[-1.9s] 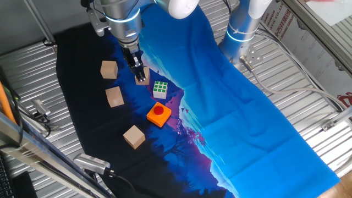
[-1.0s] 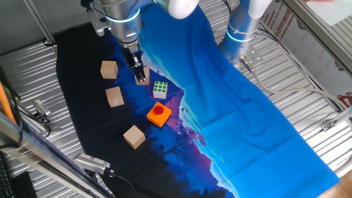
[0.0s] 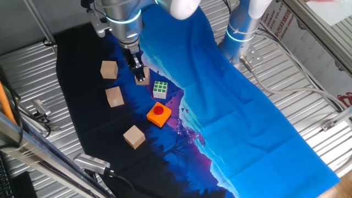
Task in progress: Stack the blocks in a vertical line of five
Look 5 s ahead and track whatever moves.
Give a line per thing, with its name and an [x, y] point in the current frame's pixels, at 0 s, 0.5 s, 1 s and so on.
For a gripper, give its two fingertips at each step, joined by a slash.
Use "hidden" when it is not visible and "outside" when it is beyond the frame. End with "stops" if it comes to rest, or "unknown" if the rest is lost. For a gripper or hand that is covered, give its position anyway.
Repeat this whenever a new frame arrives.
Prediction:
gripper: [140, 81]/[130, 63] [138, 76]/[132, 67] [125, 56]/[125, 56] [122, 45]/[122, 44] [127, 44]/[122, 40] [134, 47]/[121, 41] [137, 45]/[117, 42] [139, 45]/[118, 42] [139, 46]/[120, 42] [137, 47]/[122, 41] [137, 47]/[123, 42]

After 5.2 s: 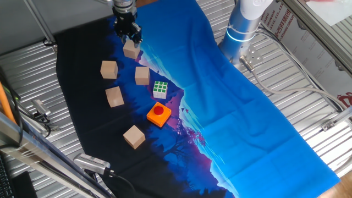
gripper: [136, 47]/[124, 43] [132, 46]/[129, 45] [137, 43]/[137, 43] [138, 44]/[136, 44] [142, 46]/[130, 42] [145, 46]/[126, 39] [144, 46]/[127, 40] [140, 46]/[132, 43] [136, 45]/[136, 44] [134, 45]/[134, 45] [128, 45]/[128, 45]

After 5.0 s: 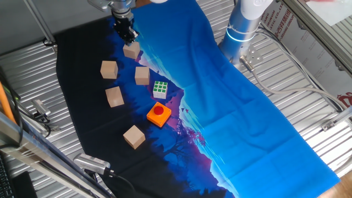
gripper: [128, 45]/[128, 45] [132, 47]/[126, 44] [138, 49]/[124, 42] [139, 49]/[124, 41] [140, 48]/[123, 42] [141, 46]/[122, 44] [141, 48]/[122, 47] [141, 50]/[123, 46] [138, 53]/[125, 48] [136, 53]/[126, 49] [134, 49]/[124, 44]

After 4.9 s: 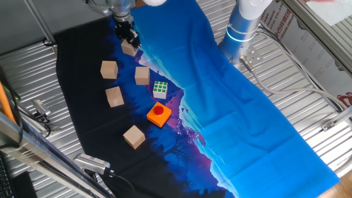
wooden block: [130, 47] [127, 45] [124, 49] [123, 54] [125, 62] [126, 70] [129, 76] [131, 82] stops
gripper: [135, 50]/[125, 45] [130, 49]/[120, 43] [128, 54]/[120, 47] [126, 59]/[119, 51] [126, 68]/[121, 59] [126, 76]/[122, 65] [131, 83]/[127, 72] [133, 87]/[130, 76] [132, 88]/[129, 77] [133, 88]/[128, 78] [135, 87]/[126, 79]

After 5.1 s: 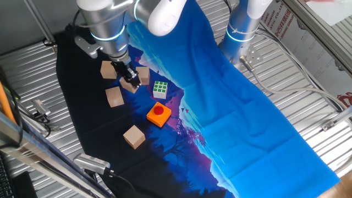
wooden block: [130, 83] [130, 90] [132, 99] [136, 106] [141, 114] stops
gripper: [135, 87]/[125, 79] [137, 91]/[125, 85] [140, 103]/[127, 97] [141, 111]/[131, 102] [143, 119]/[137, 107] stops

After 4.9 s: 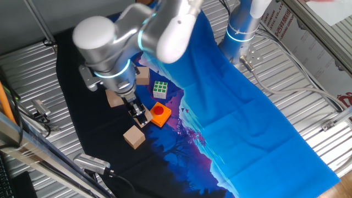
wooden block: [141, 115] [140, 116] [136, 120] [130, 124] [128, 127] [127, 129] [127, 131] [127, 133] [130, 131] stops
gripper: [144, 121]/[137, 110] [143, 122]/[137, 110] [137, 130]/[131, 117] [131, 132]/[126, 120] [130, 135]/[125, 123] [129, 137]/[124, 125] [130, 139]/[124, 127] [131, 141]/[125, 128] [133, 139]/[128, 127] stops

